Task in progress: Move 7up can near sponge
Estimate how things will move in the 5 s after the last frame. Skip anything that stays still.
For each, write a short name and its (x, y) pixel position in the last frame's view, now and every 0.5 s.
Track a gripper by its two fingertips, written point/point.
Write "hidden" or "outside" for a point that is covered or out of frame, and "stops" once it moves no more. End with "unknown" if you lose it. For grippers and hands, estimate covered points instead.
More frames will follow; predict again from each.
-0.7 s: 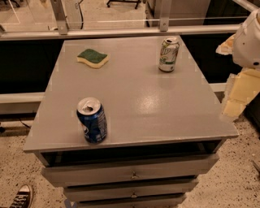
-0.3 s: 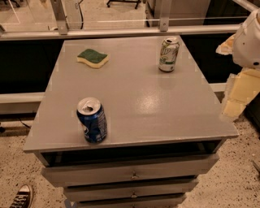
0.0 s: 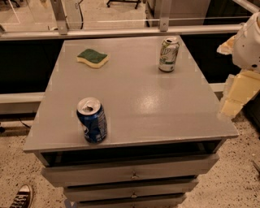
7up can: (169, 55) (169, 55) (169, 55) (169, 55) (169, 55) (166, 55) (164, 54) (165, 49) (157, 48) (141, 47) (112, 45)
robot gripper: (223, 117)/(218, 50) (211, 98)/(221, 38) (199, 83)/(216, 31) (186, 74)/(206, 31) (172, 71)/(191, 38) (164, 65)/(178, 41) (156, 60)/(165, 45) (156, 55)/(166, 39) (149, 55)/(159, 39) (134, 55)/(143, 38) (106, 52)/(114, 36)

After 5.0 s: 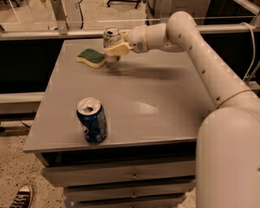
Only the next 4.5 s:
7up can: (112, 45) (104, 46) (103, 46) (105, 45) (106, 45) (106, 46) (106, 48) stops
green and yellow sponge: (93, 58) (88, 57) (86, 57) stops
robot gripper: (106, 52)/(114, 36) (97, 53)/(106, 37) (95, 52)/(105, 37) (98, 51)/(107, 36) (99, 51)/(108, 36) (99, 51)/(108, 37) (98, 53)/(107, 39) (99, 58)/(110, 36) (110, 57)/(124, 31) (121, 55)/(138, 27)

